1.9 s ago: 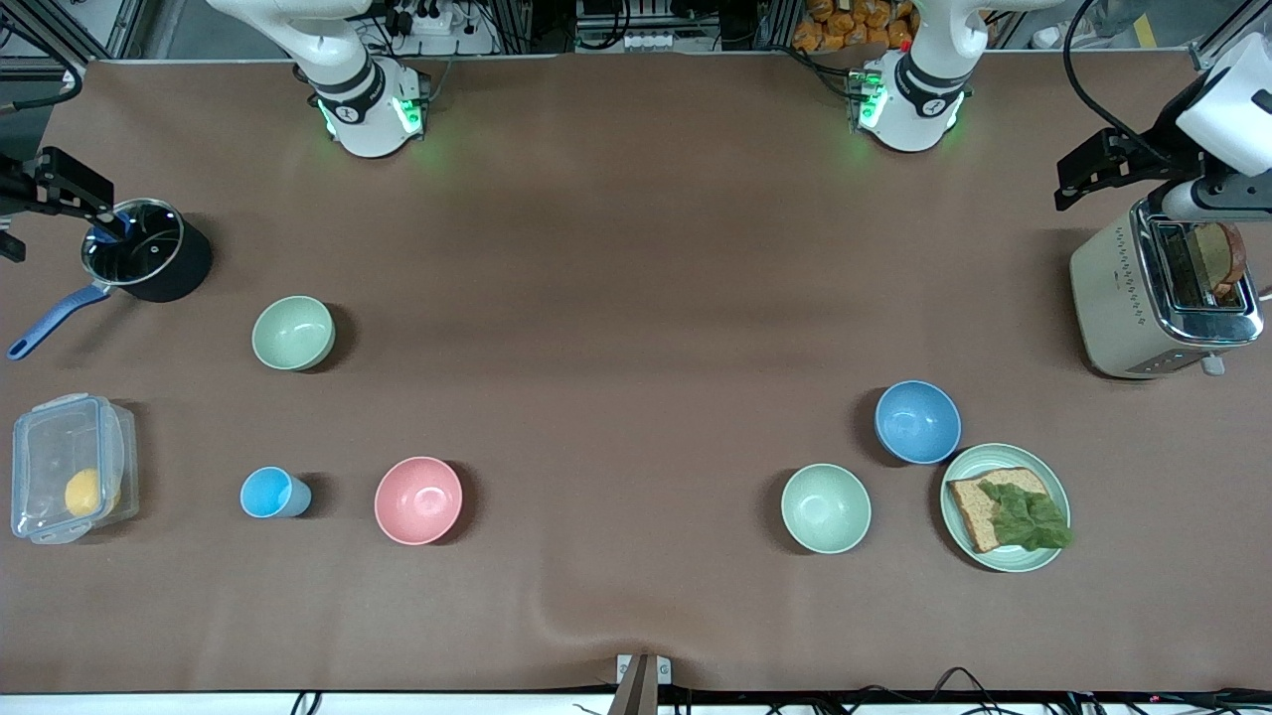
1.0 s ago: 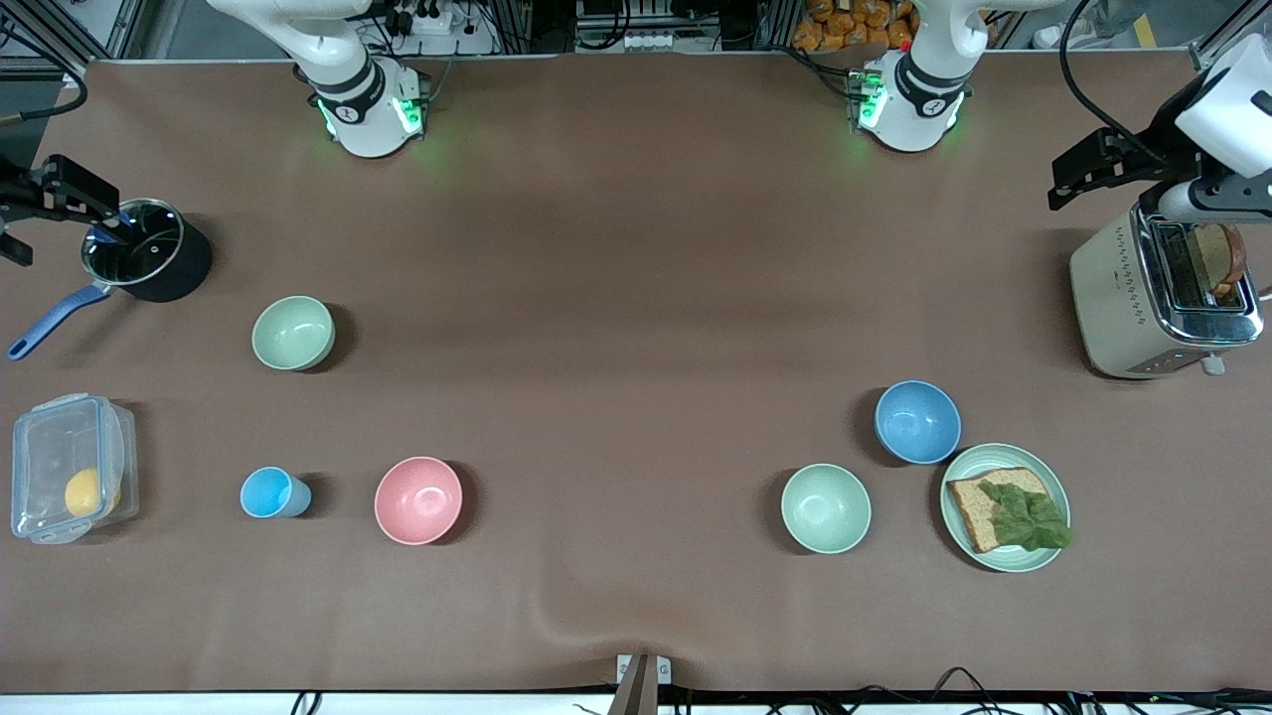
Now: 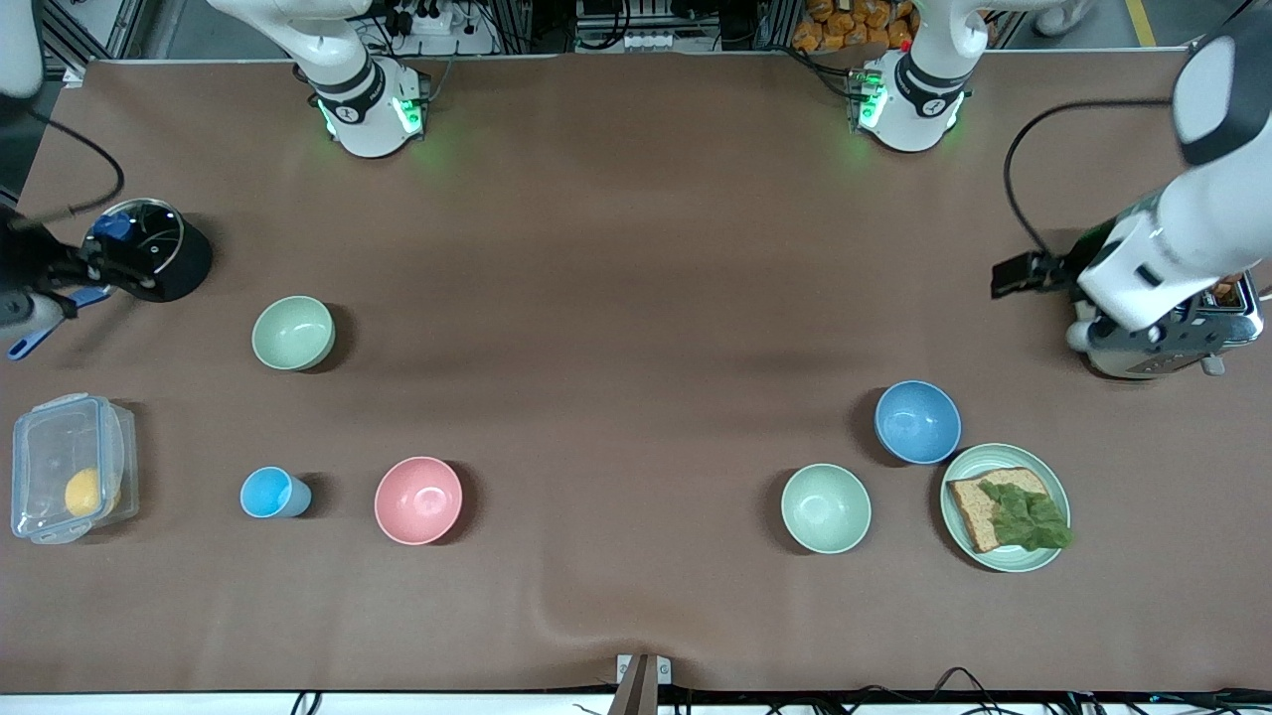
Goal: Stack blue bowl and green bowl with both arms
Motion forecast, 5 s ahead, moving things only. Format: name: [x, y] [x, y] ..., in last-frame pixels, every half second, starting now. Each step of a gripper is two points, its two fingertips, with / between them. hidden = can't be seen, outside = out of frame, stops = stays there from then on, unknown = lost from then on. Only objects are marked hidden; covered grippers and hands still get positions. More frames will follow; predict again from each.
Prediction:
green bowl: [292, 334] [292, 334] [292, 334] [292, 334] [292, 334] [292, 334] [294, 333] [302, 332] [317, 331] [370, 325] [460, 313]
blue bowl: [916, 421] [916, 421] [916, 421] [916, 421] [932, 423] [947, 422] [903, 393] [832, 360] [774, 331] [764, 323] [778, 330]
robot's left gripper: [997, 290]/[1069, 293] [939, 367]/[1000, 367] [893, 418]/[948, 415] [869, 424]/[918, 422] [883, 429]/[898, 428] [917, 445]/[920, 445] [876, 426]/[878, 424] [805, 400]/[806, 397] [755, 376]/[757, 373] [746, 370]/[748, 367] [765, 380]/[766, 377]
robot's right gripper: [77, 308]/[157, 289] [121, 326]/[188, 313] [175, 341]/[234, 329] [208, 357]/[263, 343] [214, 355]/[266, 341] [221, 353]/[264, 341] [246, 352]/[268, 344] [262, 349]/[264, 349] [281, 345]/[283, 344] [329, 336]/[330, 335] [424, 314]/[426, 314]

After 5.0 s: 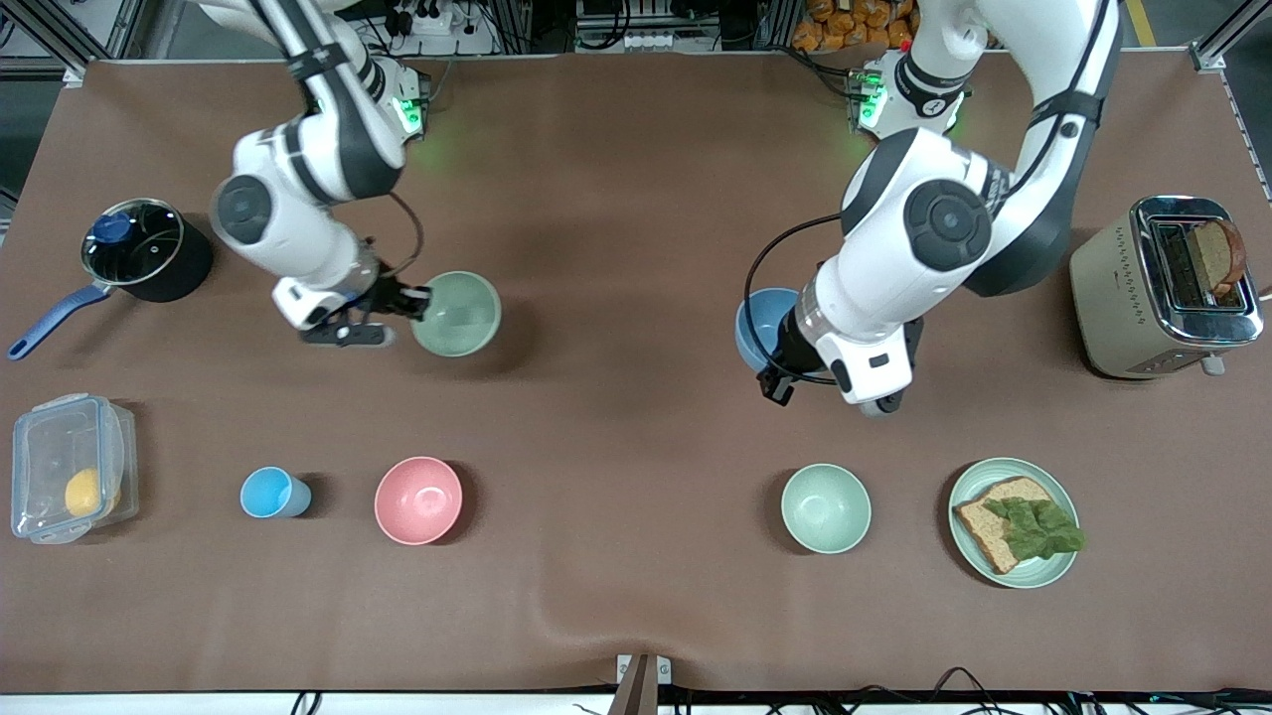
green bowl: [455, 314] [530, 305] [588, 298] [600, 296] [612, 295] stops
blue bowl: [777, 330] [791, 327] [786, 325] [776, 322] [766, 319] [760, 318] [757, 319] [750, 319] [686, 305] [640, 296] [624, 294]
robot's left gripper: [763, 379]/[764, 376] [779, 378]/[780, 375] [774, 376]/[776, 372] [760, 372]/[762, 368] [754, 370]/[756, 367] [743, 366]/[744, 363] [740, 366]/[742, 362] [737, 369]/[739, 366] [670, 355]/[672, 352] [620, 328]/[621, 325] [607, 327]/[608, 324]
robot's right gripper: [418, 316]/[420, 316] [493, 302]/[495, 302] [553, 291]/[554, 291] [573, 286]/[574, 287] [582, 288]/[584, 288] [560, 282]/[594, 293] [523, 289]/[566, 314] [537, 288]/[564, 328] [558, 290]/[577, 333] [563, 293]/[580, 336] [569, 295]/[585, 338]

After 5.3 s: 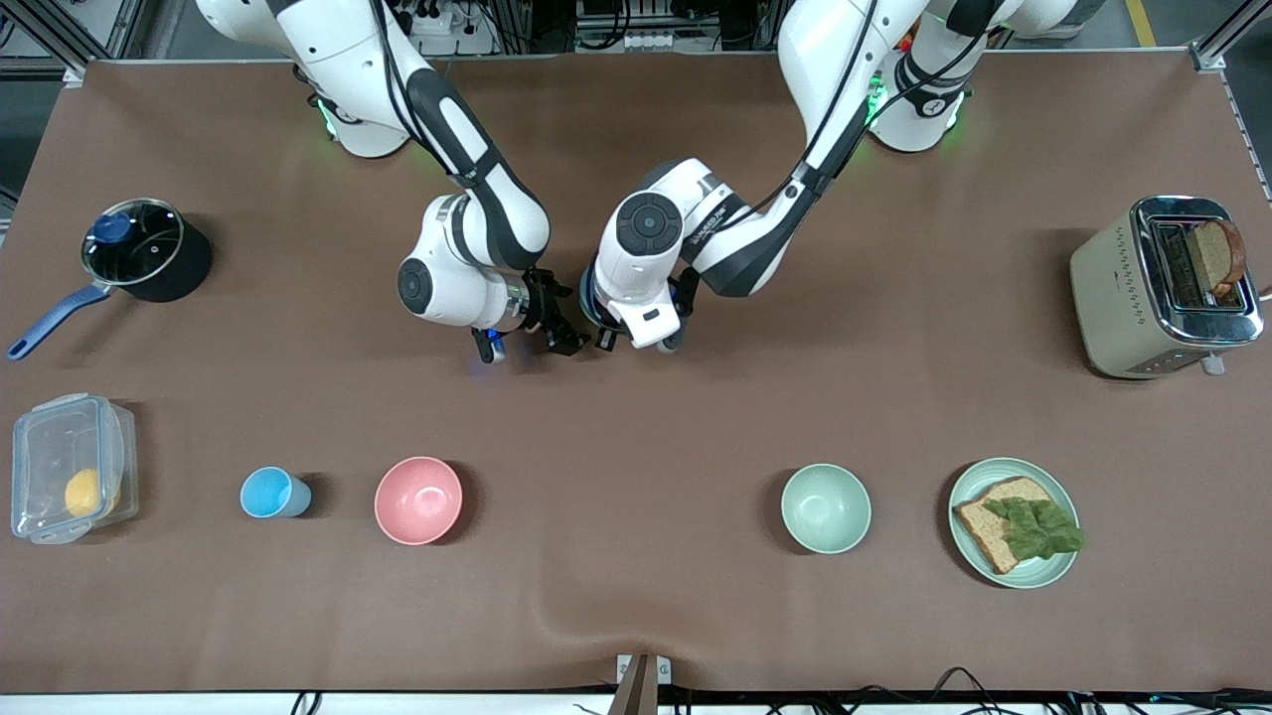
robot's left gripper: [607, 328]/[608, 325] [604, 323]/[604, 321] [606, 340]/[612, 323] [597, 356]/[614, 309] [648, 396]/[662, 344] [738, 443]/[762, 390] [845, 441]/[883, 390] [915, 369]/[971, 330] [981, 286]/[1054, 269] [978, 251]/[1055, 247] [1039, 245]/[1121, 245]
robot's right gripper: [570, 294]/[587, 337] [572, 293]/[588, 335] [572, 293]/[589, 335] [572, 293]/[589, 336] [557, 300]/[576, 342] [468, 301]/[496, 340] [385, 304]/[420, 340] [309, 315]/[348, 343] [281, 315]/[328, 337] [203, 311]/[259, 329] [131, 284]/[193, 293]

